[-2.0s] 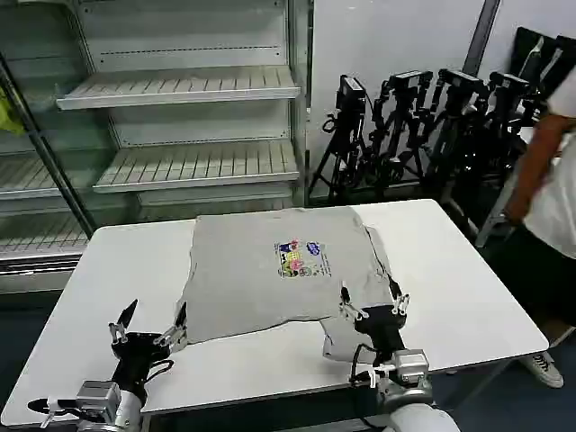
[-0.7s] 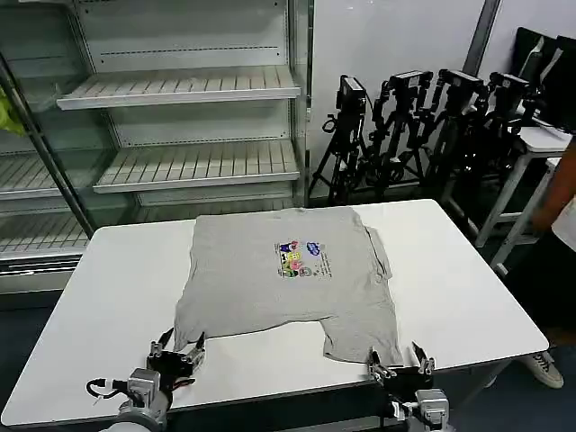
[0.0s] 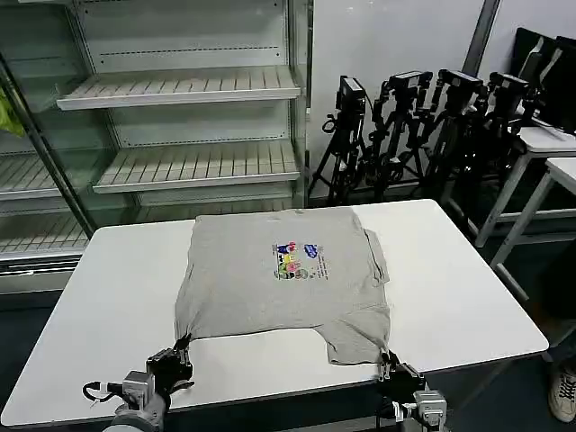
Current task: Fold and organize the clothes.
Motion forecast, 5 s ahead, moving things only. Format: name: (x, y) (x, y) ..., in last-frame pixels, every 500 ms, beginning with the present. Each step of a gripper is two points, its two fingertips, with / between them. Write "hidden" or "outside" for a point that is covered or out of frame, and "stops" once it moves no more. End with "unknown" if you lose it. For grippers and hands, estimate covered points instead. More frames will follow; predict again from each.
gray printed T-shirt: (286, 278) (285, 285) (285, 289) (287, 285) (285, 274) (283, 268) (281, 265) (281, 265) (281, 266) (283, 269) (285, 272)
robot's left gripper: (188, 337)/(189, 337) (180, 331)/(181, 332) (172, 342)/(173, 342) (181, 323)/(182, 323) (185, 291)/(186, 292) (184, 275)/(185, 275) (175, 272)/(205, 279) (172, 275)/(203, 281) (180, 293)/(197, 296) (187, 302)/(189, 302) (188, 306)/(190, 306)
robot's right gripper: (383, 346)/(383, 346) (393, 351)/(393, 351) (400, 346)/(400, 346) (393, 304)/(393, 304) (385, 270)/(385, 270) (375, 247)/(375, 247) (345, 249)/(373, 241) (350, 249)/(378, 242) (361, 274)/(390, 270) (372, 291)/(372, 291) (373, 298)/(373, 298)

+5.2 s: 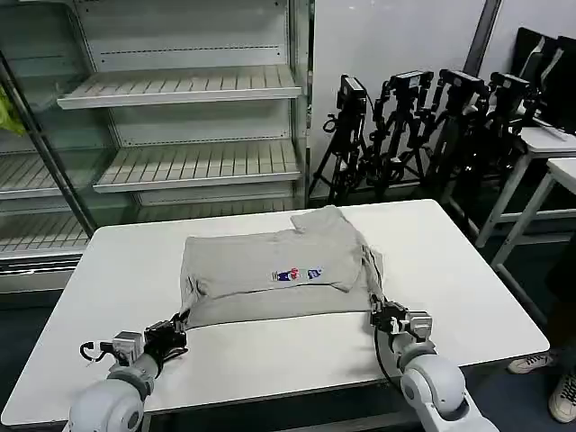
gray printed T-shirt: (285, 273) (290, 296) (293, 312) stops
robot's left gripper: (186, 308)/(187, 308) (187, 334)/(188, 334) (168, 356)/(205, 360) (149, 325)/(187, 328) (153, 279)/(187, 281) (172, 261)/(202, 263) (176, 263)/(204, 265) (189, 269)/(189, 269) (193, 274)/(193, 274) (193, 269)/(194, 269) (186, 262)/(187, 262)
robot's right gripper: (376, 300)/(376, 300) (390, 318)/(390, 318) (381, 328)/(415, 322) (384, 289)/(419, 284) (368, 244)/(398, 240) (353, 226)/(380, 223) (340, 230)/(364, 227) (345, 238)/(345, 238) (342, 240)/(342, 240) (344, 226)/(344, 226) (351, 223)/(351, 223)

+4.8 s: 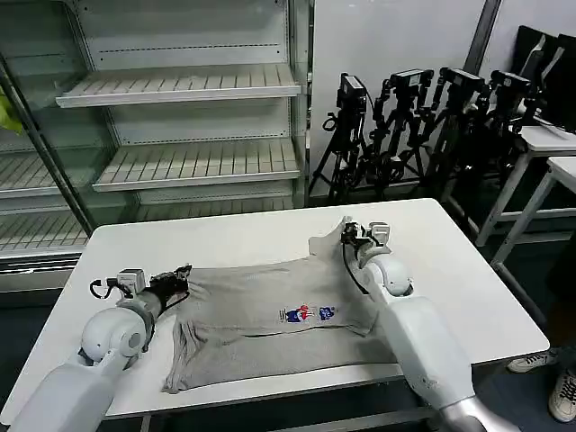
gray printed T-shirt: (293, 315) (294, 318) (296, 325) (298, 335) (299, 337) (299, 337) (299, 337) (297, 337) (290, 337) (283, 336) (235, 332)
robot's left gripper: (189, 263)/(189, 263) (185, 266)/(186, 266) (187, 284)/(187, 284) (189, 308)/(190, 308) (173, 318)/(205, 324) (168, 318)/(202, 321) (167, 327)/(199, 321) (192, 333)/(194, 333) (194, 333)/(196, 333) (175, 321)/(176, 320) (115, 310)/(116, 309)
robot's right gripper: (348, 222)/(348, 222) (361, 230)/(361, 230) (383, 252)/(383, 252) (398, 274)/(398, 274) (382, 299)/(413, 296) (387, 303)/(420, 301) (392, 314)/(426, 313) (394, 318)/(429, 317) (392, 317)/(428, 318) (396, 317)/(432, 318) (398, 318)/(434, 319)

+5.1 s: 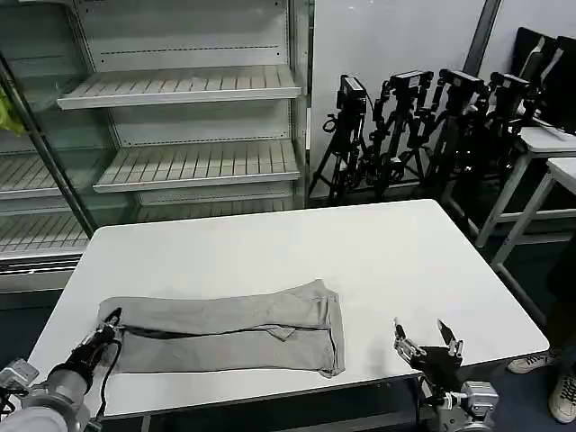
gray printed T-shirt: (225, 331) (246, 330) (270, 328) (276, 329) stops
robot's left gripper: (114, 309)/(115, 308) (166, 289)/(167, 288) (235, 285)/(236, 284) (278, 290)/(280, 289) (287, 298)/(312, 289) (277, 284)/(301, 275) (213, 297)/(239, 289) (202, 319)/(227, 310) (209, 322)/(233, 310) (226, 312)/(227, 311) (228, 312)/(229, 312)

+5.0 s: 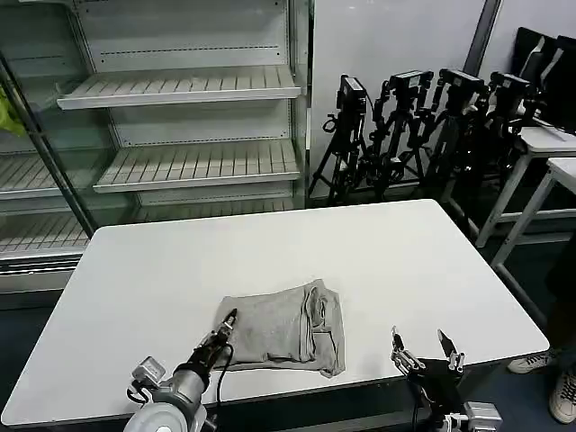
gray printed T-shirt: (278, 329) (245, 328) (211, 327) (135, 316) (174, 309) (240, 305) (255, 303) (271, 301) (277, 300) stops
robot's left gripper: (228, 312)/(229, 312) (230, 310)/(230, 309) (186, 307)/(186, 307) (80, 273)/(81, 272) (193, 280)/(194, 280) (295, 276)/(298, 276) (320, 268)/(350, 271) (297, 254)/(329, 256) (191, 262)/(228, 261) (161, 279)/(203, 278) (158, 285)/(201, 285)
robot's right gripper: (397, 326)/(434, 329) (398, 326)/(436, 329) (394, 323)/(432, 325) (381, 318)/(417, 319) (382, 316)/(419, 317) (378, 314)/(416, 315) (377, 313)/(415, 313) (376, 302)/(415, 301) (372, 296)/(410, 294) (368, 295)/(408, 293) (369, 290)/(409, 288)

